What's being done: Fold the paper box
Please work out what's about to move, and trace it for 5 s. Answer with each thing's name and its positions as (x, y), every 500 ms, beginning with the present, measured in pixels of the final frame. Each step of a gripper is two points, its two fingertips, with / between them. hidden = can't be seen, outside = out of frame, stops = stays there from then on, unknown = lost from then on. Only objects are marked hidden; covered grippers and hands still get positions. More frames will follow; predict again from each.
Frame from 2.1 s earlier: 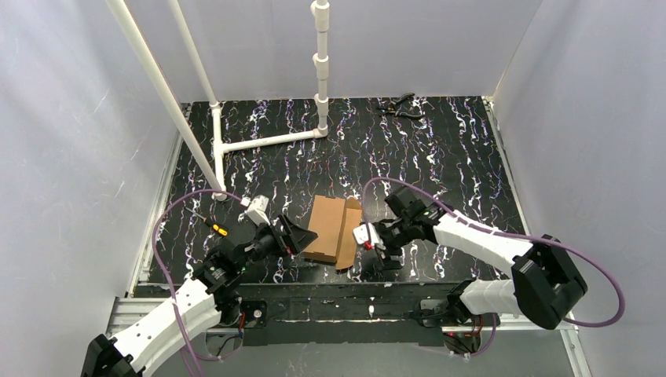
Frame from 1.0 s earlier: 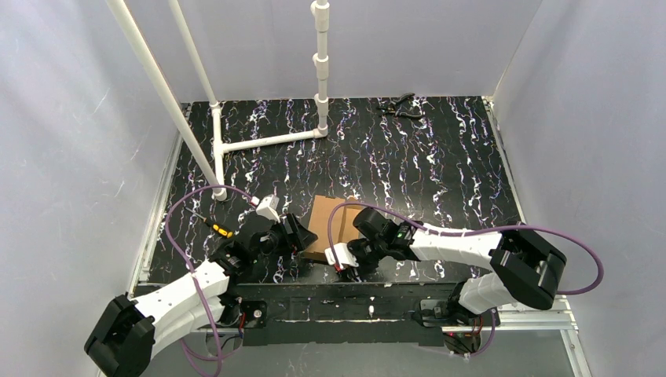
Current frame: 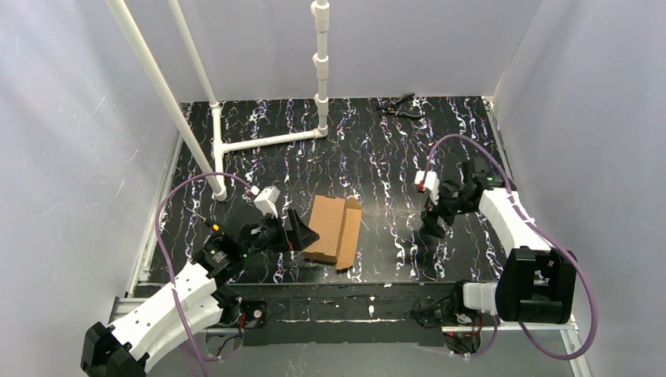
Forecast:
robot's right gripper: (418, 231)/(424, 208) (420, 231)/(429, 207) (419, 236)/(428, 213) (395, 246)/(397, 218) (365, 205)/(374, 194) (360, 205)/(366, 198) (356, 208)/(359, 204) (355, 210)/(356, 209) (353, 208)/(353, 208) (352, 211)/(353, 210) (352, 213)/(353, 211)

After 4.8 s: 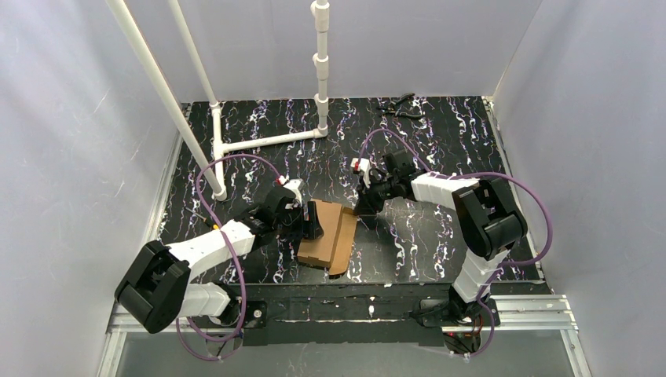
robot's left gripper: (302, 231)/(322, 232) (304, 231)/(323, 232) (304, 231)/(322, 233) (306, 233)/(324, 235) (307, 234)/(323, 235) (307, 234)/(323, 235) (307, 235)/(323, 236) (309, 236)/(324, 237) (310, 237)/(324, 236) (303, 229)/(324, 228) (282, 234)/(306, 229)

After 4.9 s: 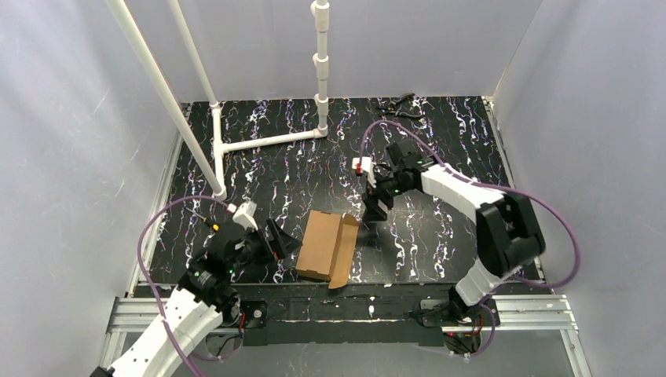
robot's left gripper: (280, 248)/(301, 242) (281, 250)/(306, 243) (295, 226)/(327, 229) (287, 240)/(317, 241) (298, 234)/(328, 240) (295, 236)/(323, 242) (298, 233)/(326, 240) (302, 226)/(333, 235) stops
robot's right gripper: (361, 221)/(363, 202) (365, 229)/(368, 209) (364, 224)/(368, 205) (390, 231)/(390, 208) (413, 229)/(418, 206) (418, 229)/(425, 207) (399, 237)/(401, 214) (383, 228)/(387, 208) (359, 224)/(362, 212) (353, 222)/(354, 217) (353, 220)/(353, 220)

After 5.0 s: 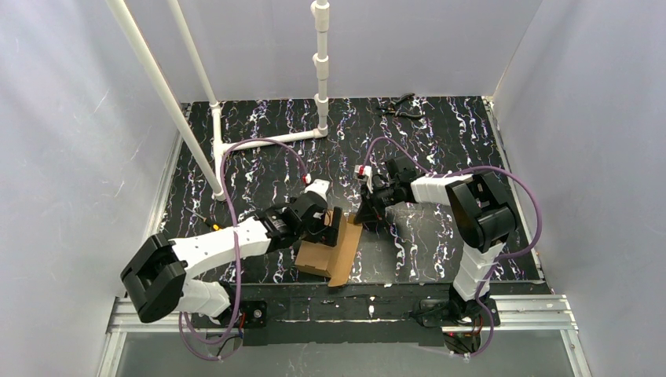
brown cardboard box: (329, 247) (330, 246) (331, 245) (332, 246) (333, 246) (333, 247) (333, 249) (334, 250) (335, 252) (325, 254) (317, 253)
robot's left gripper: (307, 227)/(336, 235) (310, 226)/(339, 234) (310, 214)/(325, 216) (330, 227)/(332, 227) (336, 232)/(338, 232) (336, 232)/(338, 232) (338, 232)/(340, 232) (341, 231)/(342, 231) (344, 229)/(345, 229) (344, 230)/(345, 229) (338, 232)/(339, 232)

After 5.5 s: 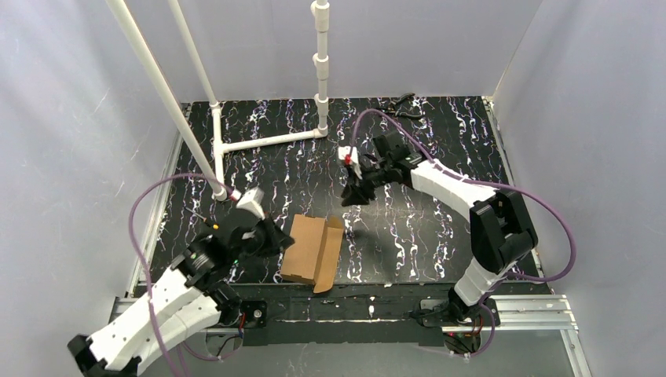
brown cardboard box: (313, 251) (313, 251) (313, 251) (319, 241) (331, 232) stops
robot's left gripper: (292, 240)/(293, 239) (284, 272)/(285, 272) (291, 283)/(292, 283) (295, 268)/(296, 268) (299, 244)/(300, 244) (285, 223)/(292, 221) (282, 253)/(301, 244) (289, 261)/(305, 251) (291, 266)/(308, 255) (289, 268)/(307, 258) (286, 271)/(306, 262)
robot's right gripper: (341, 204)/(341, 197) (330, 188)/(331, 187) (330, 193)/(330, 193) (327, 210)/(327, 210) (360, 221)/(360, 221) (374, 199)/(377, 193) (362, 193)/(364, 170) (355, 205)/(354, 182) (358, 215)/(357, 193) (360, 218)/(358, 194) (364, 223)/(362, 198)

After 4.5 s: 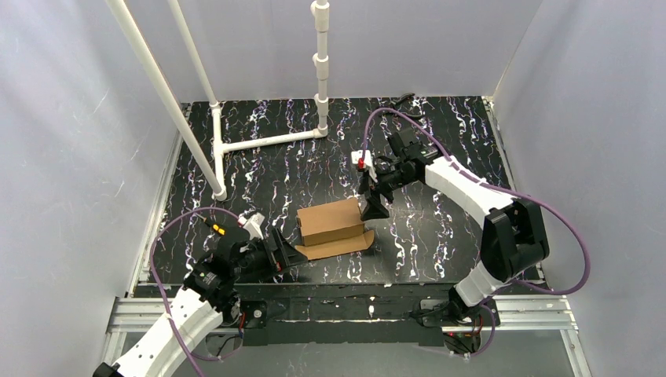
robot's left gripper: (289, 268)/(307, 258) (286, 271)/(306, 261) (288, 272)/(303, 266) (302, 263)/(307, 259) (298, 262)/(304, 257) (297, 255)/(301, 253) (298, 237)/(303, 236) (287, 254)/(306, 246) (298, 264)/(305, 260) (303, 256)/(304, 255) (298, 244)/(300, 244)
robot's right gripper: (360, 218)/(358, 194) (364, 223)/(362, 198) (348, 216)/(347, 194) (330, 211)/(330, 207) (331, 215)/(331, 213) (336, 220)/(337, 219) (339, 220)/(341, 218) (339, 216)/(341, 208) (336, 225)/(337, 216) (337, 226)/(338, 217) (344, 227)/(345, 217)

